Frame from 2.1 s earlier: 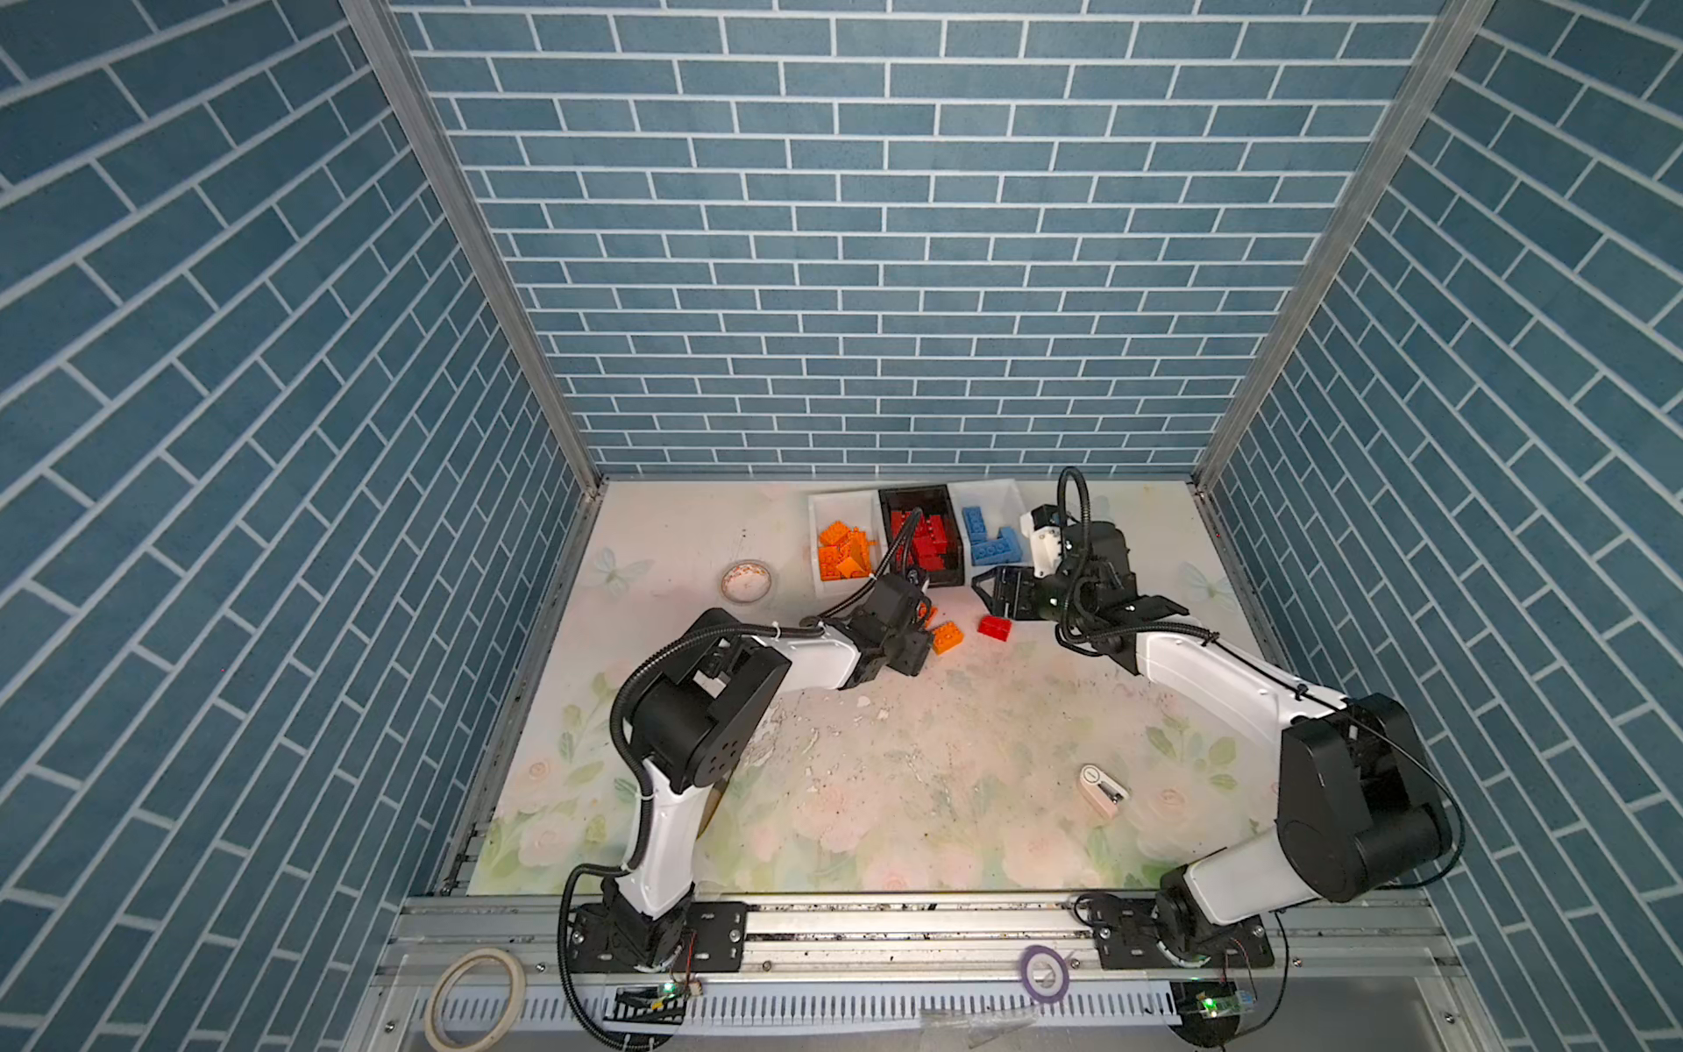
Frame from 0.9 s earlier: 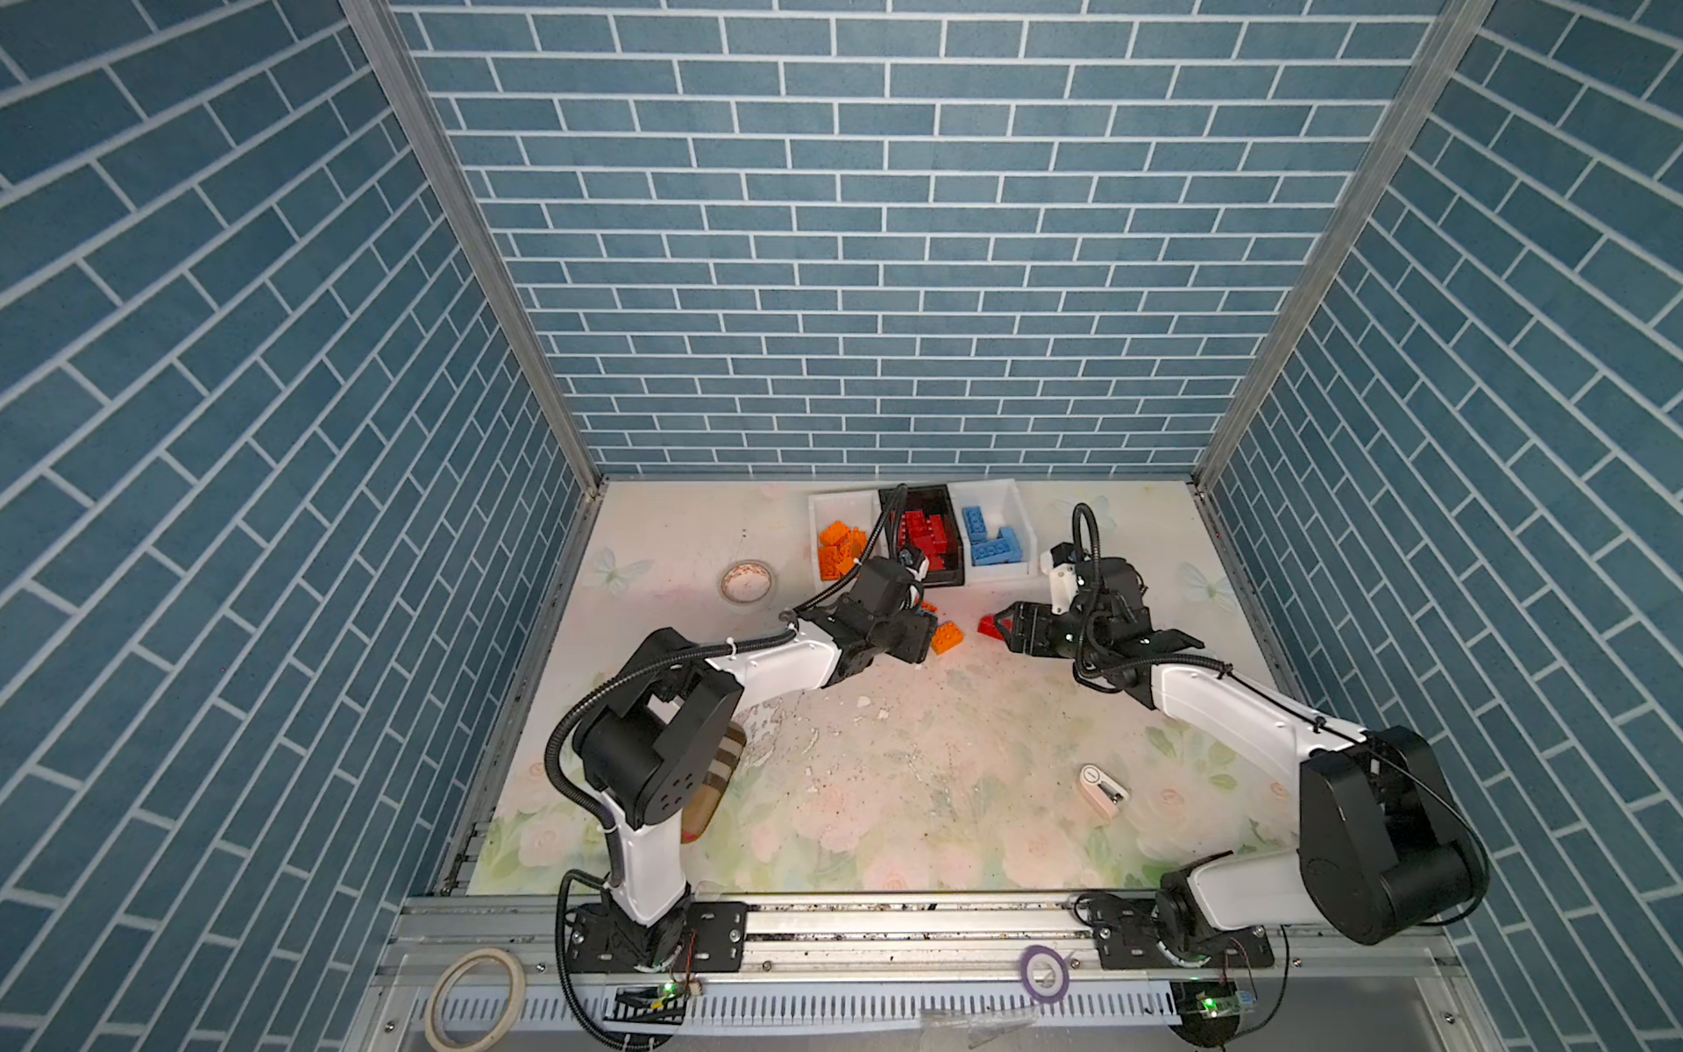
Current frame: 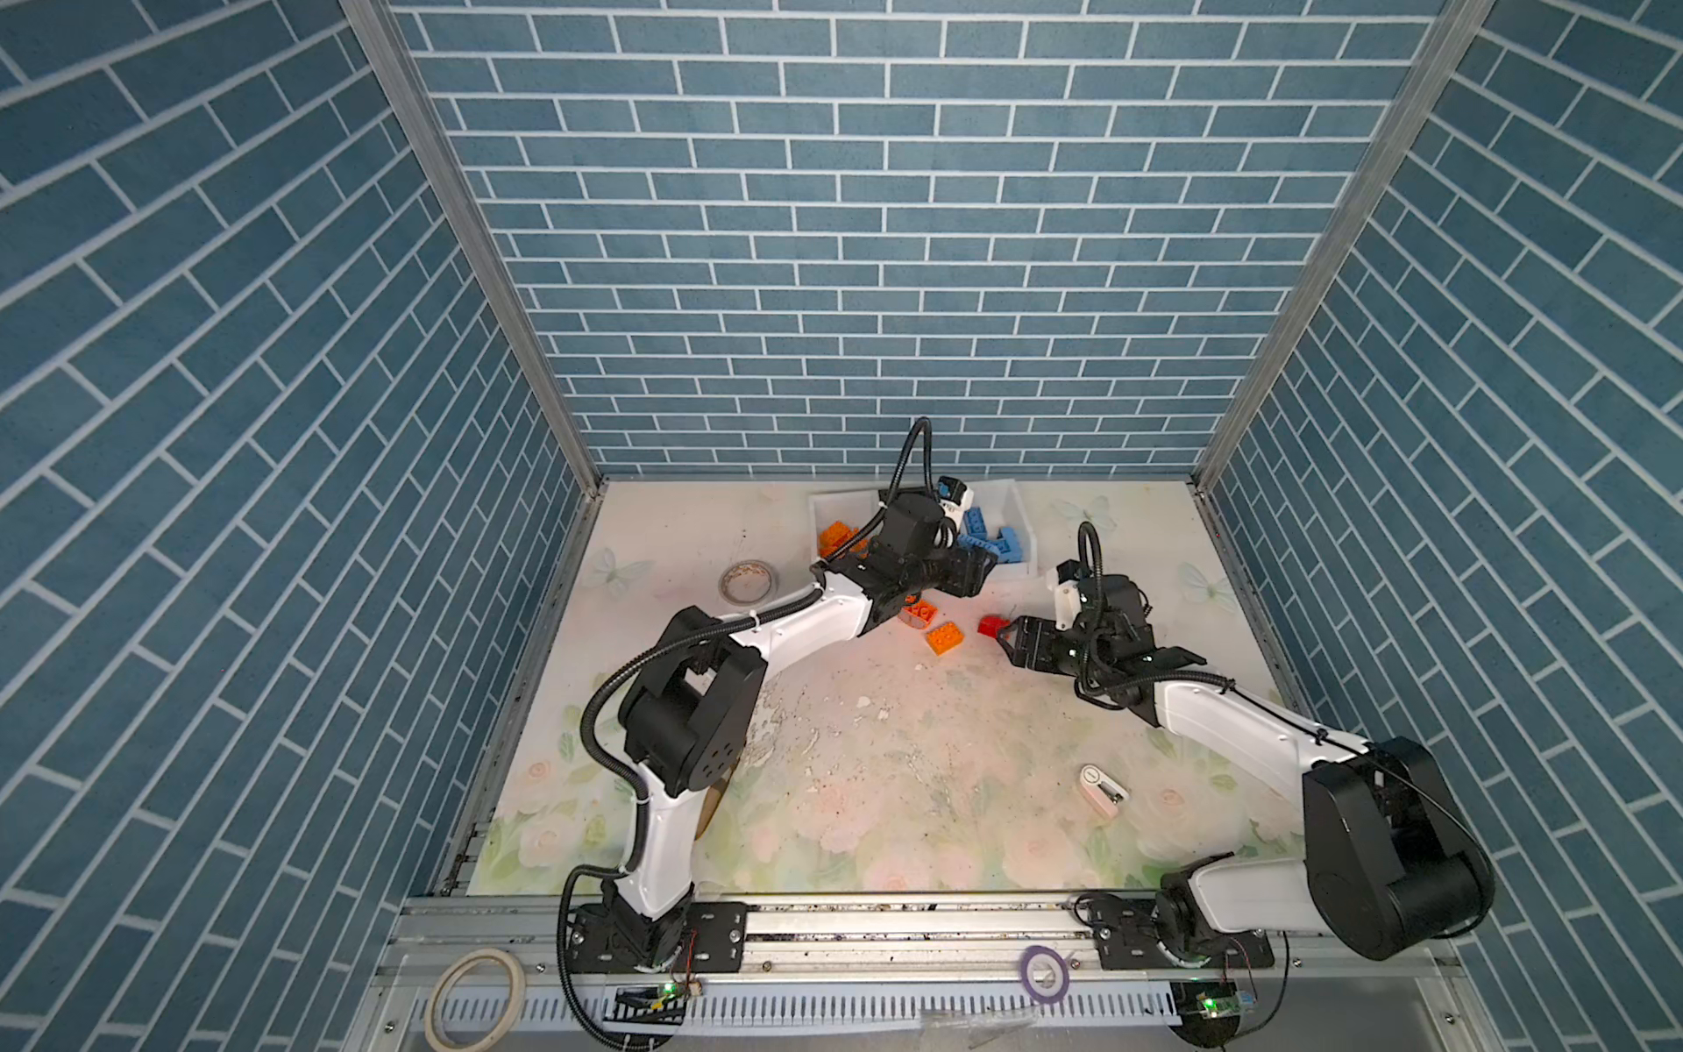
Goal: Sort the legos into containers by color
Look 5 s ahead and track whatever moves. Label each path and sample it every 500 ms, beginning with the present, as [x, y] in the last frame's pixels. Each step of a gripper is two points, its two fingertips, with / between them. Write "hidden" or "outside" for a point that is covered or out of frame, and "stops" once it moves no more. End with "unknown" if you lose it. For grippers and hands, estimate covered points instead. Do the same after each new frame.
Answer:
blue lego brick: [986, 555] [1005, 529] [998, 507] [993, 502] [992, 508] [993, 522] [994, 536] [994, 539] [994, 539] [994, 539] hidden
red lego brick: [994, 626] [994, 626] [994, 626] [994, 626] [994, 626] [994, 626] [994, 626] [993, 626] [988, 624] [984, 621] [971, 595]
robot's left gripper: [958, 546]/[994, 558] [988, 515]/[1021, 522] [976, 499]/[1004, 498] [977, 501]/[1002, 496] [972, 498]/[1000, 491] [971, 491]/[1001, 485] [936, 503]/[971, 503] [880, 579]/[919, 582] [839, 634]/[881, 637] stops
robot's right gripper: [1000, 634]/[1037, 641] [1007, 650]/[1044, 661] [1017, 649]/[1054, 662] [1013, 651]/[1052, 664] [994, 627]/[1038, 632] [987, 626]/[1027, 628] [982, 624]/[1016, 617] [977, 634]/[1006, 625] [980, 633]/[1001, 626] [979, 632]/[991, 628] [965, 607]/[976, 604]

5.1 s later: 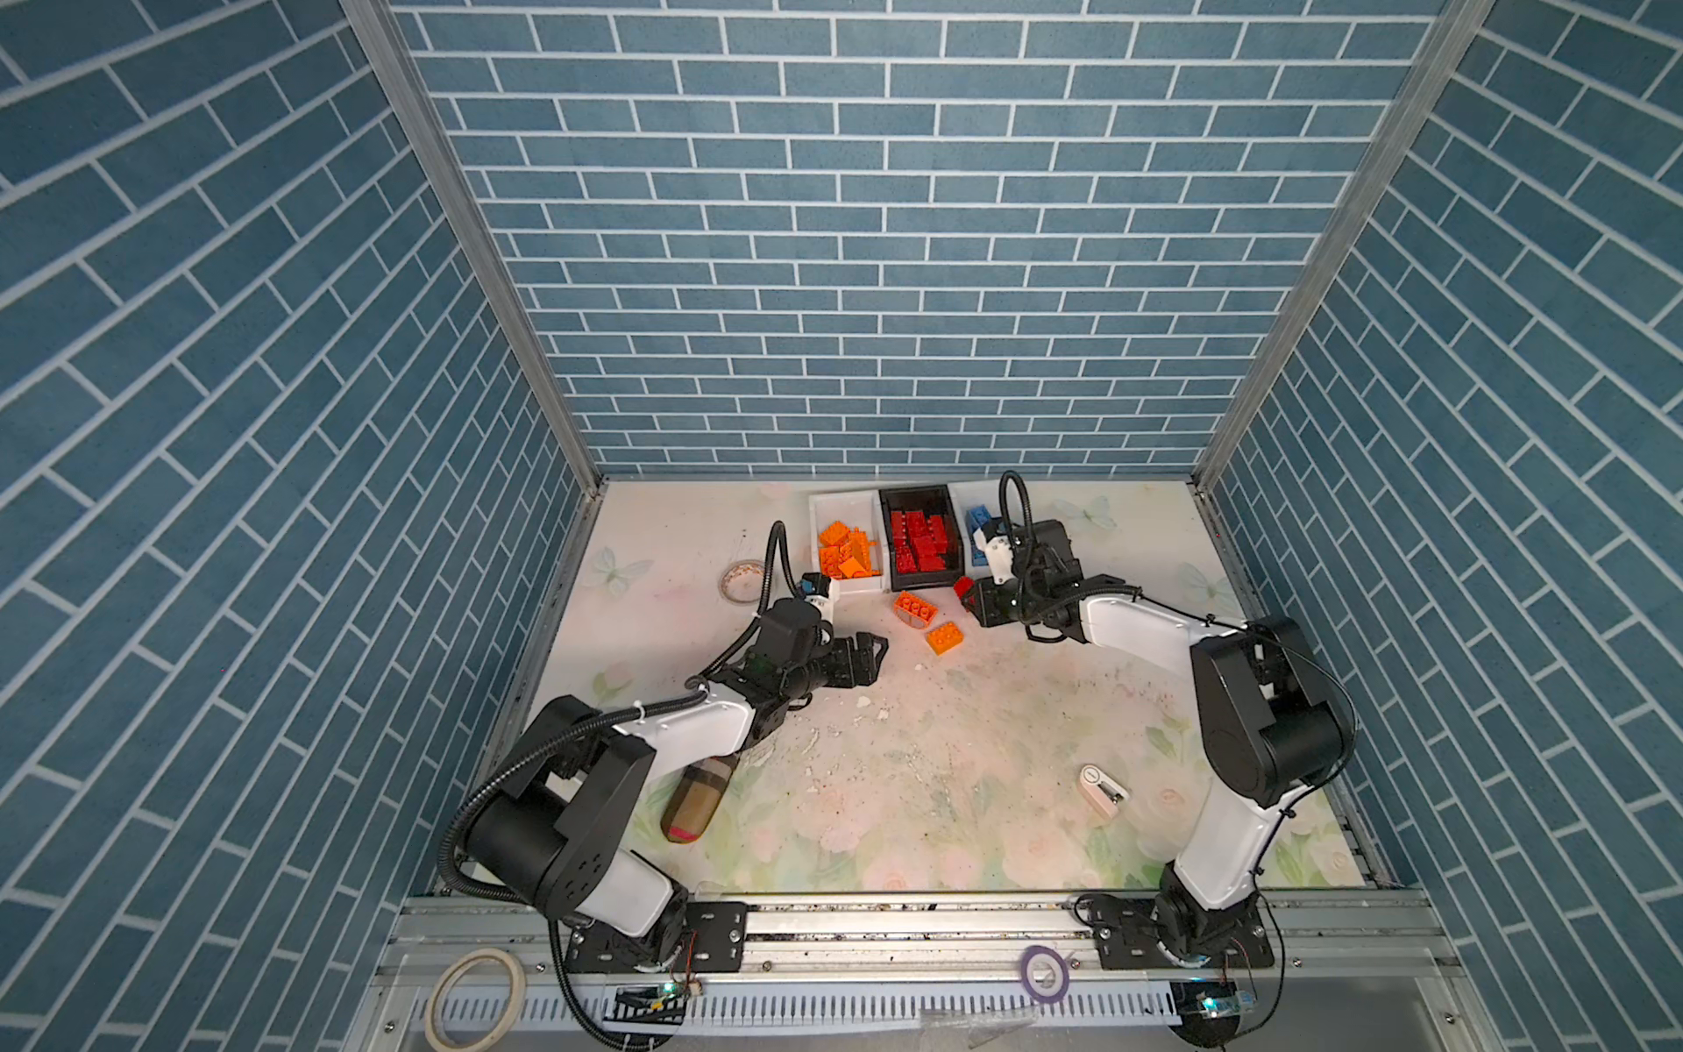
red lego brick: [968, 589] [958, 556] [948, 539] [936, 534] [936, 539] [936, 539] hidden hidden hidden [936, 539] [936, 539]
robot's left gripper: [841, 643]/[887, 644] [841, 644]/[888, 645] [855, 658]/[904, 662] [884, 650]/[935, 650] [898, 618]/[952, 609] [902, 619]/[949, 601] [901, 620]/[940, 600] [901, 612]/[935, 595] [895, 619]/[926, 607] [893, 620]/[912, 615] [866, 587]/[886, 584]
robot's right gripper: [962, 600]/[974, 598] [945, 550]/[956, 549] [927, 521]/[940, 525] [926, 523]/[952, 533] [966, 581]/[997, 590] [997, 613]/[1029, 623] [1000, 613]/[1033, 623] [1004, 619]/[1037, 629] [1006, 619]/[1038, 629] [1006, 623]/[1039, 633] [993, 631]/[1026, 635]

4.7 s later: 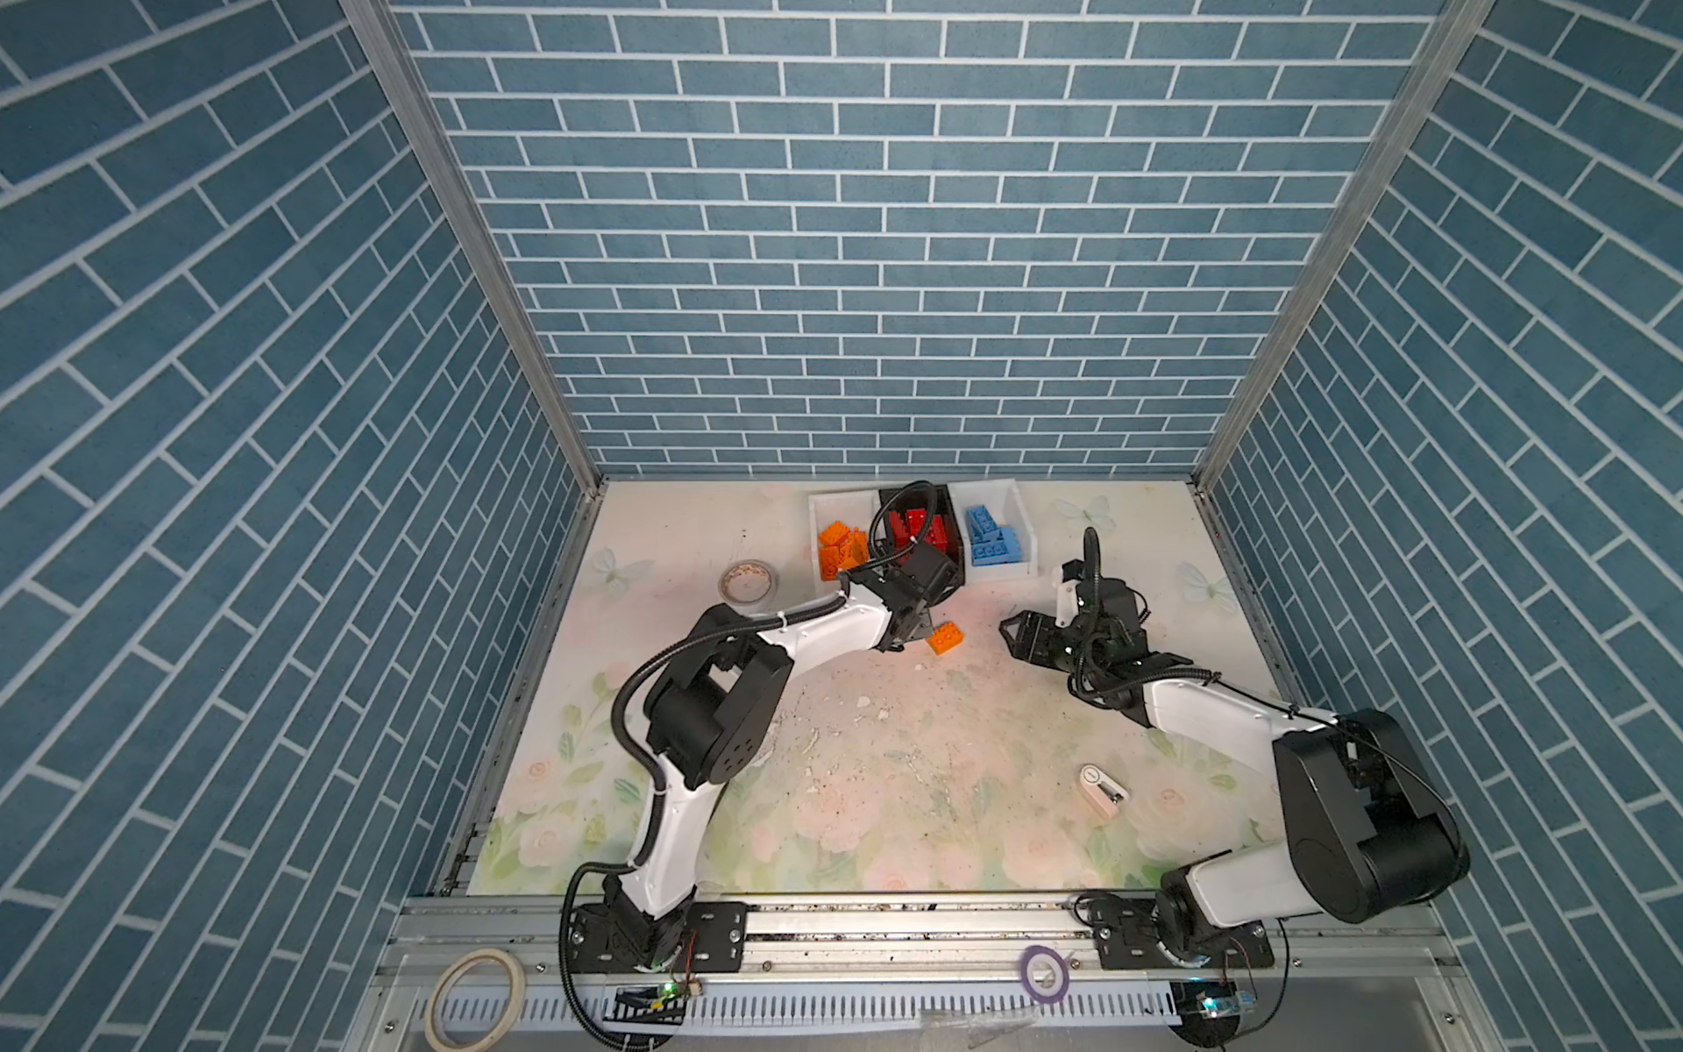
square orange lego brick: [944, 636] [944, 636] [944, 636] [944, 636] [944, 636] hidden hidden [913, 613] [876, 547] [844, 539] [844, 542]
robot's left gripper: [882, 622]/[902, 618] [846, 562]/[867, 560] [832, 526]/[851, 524] [847, 505]/[869, 501] [836, 517]/[877, 510] [796, 577]/[845, 566] [759, 614]/[811, 600] [742, 639]/[795, 623] [738, 664]/[790, 647] [733, 688]/[784, 670] [721, 675]/[775, 659]
robot's right gripper: [1003, 626]/[1036, 634] [986, 638]/[1021, 640] [970, 647]/[1008, 641] [965, 647]/[1006, 641] [949, 632]/[991, 619] [927, 640]/[965, 622] [925, 647]/[953, 631] [914, 631]/[938, 620] [864, 543]/[885, 542] [827, 510]/[855, 517] [852, 523]/[892, 525]

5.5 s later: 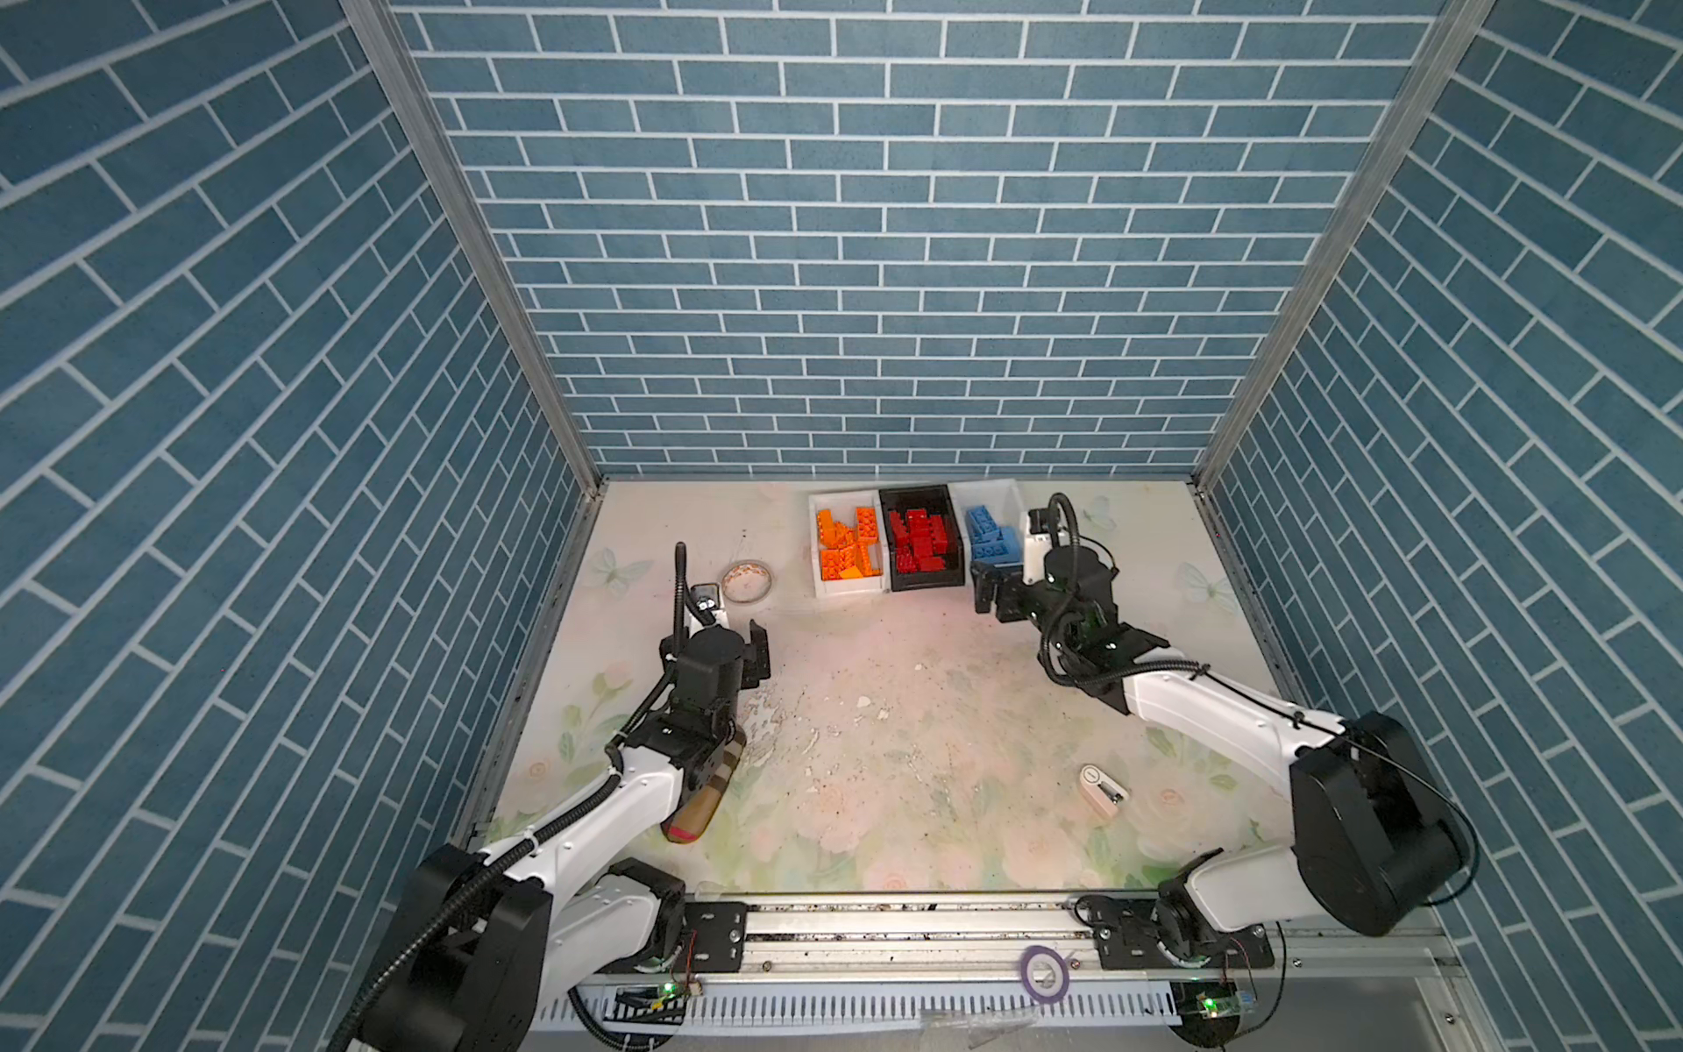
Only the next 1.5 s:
robot's left gripper: [691, 630]/[751, 625] [675, 623]/[734, 623] [657, 621]/[716, 617] [651, 618]/[709, 611]
robot's right gripper: [974, 563]/[1033, 557] [1110, 618]/[1181, 623] [1126, 634]/[1192, 643] [1136, 613]/[1203, 626]

